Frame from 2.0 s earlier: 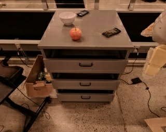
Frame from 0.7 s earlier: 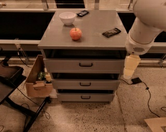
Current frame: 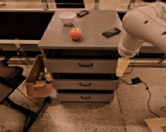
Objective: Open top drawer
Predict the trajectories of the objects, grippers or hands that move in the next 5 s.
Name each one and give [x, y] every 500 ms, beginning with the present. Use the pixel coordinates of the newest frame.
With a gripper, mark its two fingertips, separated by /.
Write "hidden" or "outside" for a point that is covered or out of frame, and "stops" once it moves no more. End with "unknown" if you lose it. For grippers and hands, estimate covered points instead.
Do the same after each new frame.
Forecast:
robot gripper: [119, 76]/[119, 58] [112, 78]/[113, 62] [109, 78]/[110, 64] [107, 78]/[108, 65] [105, 77]/[106, 64] [103, 75]/[104, 66] [103, 71]/[104, 69] [104, 70]/[104, 68] [105, 69]/[105, 67] [104, 73]/[105, 66] [103, 77]/[104, 65]

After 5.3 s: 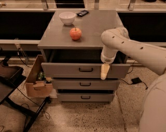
grey drawer with black handle: [86, 64] [86, 65] [86, 66] [86, 67] [86, 68] [86, 69] [86, 70] stops
robot gripper: [103, 79]/[104, 65] [104, 80]/[105, 68] [105, 82]/[106, 71] [106, 80]/[106, 74] [107, 79]/[107, 77] [107, 80]/[107, 77] [108, 80]/[108, 78] [108, 81]/[108, 79] [108, 82]/[108, 79] [108, 82]/[109, 79] [108, 87]/[109, 77]

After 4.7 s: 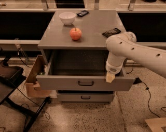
grey drawer with black handle: [86, 71] [86, 71] [86, 71] [86, 71] [86, 74] [86, 75] [86, 75] [86, 77] [86, 77] [86, 78] [86, 79]
robot gripper: [109, 82]/[109, 79] [108, 89]/[108, 76] [107, 92]/[108, 78] [108, 94]/[109, 82] [109, 94]/[110, 87] [111, 94]/[111, 91] [111, 94]/[112, 91] [113, 97]/[113, 94] [113, 99]/[114, 95] [114, 100]/[114, 97] [114, 101]/[114, 98]

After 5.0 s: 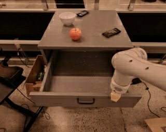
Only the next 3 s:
robot gripper: [114, 101]/[114, 98] [115, 104]/[115, 100] [116, 106]/[116, 103] [116, 105]/[116, 102] [114, 110]/[115, 98] [113, 115]/[114, 94] [113, 115]/[115, 93]

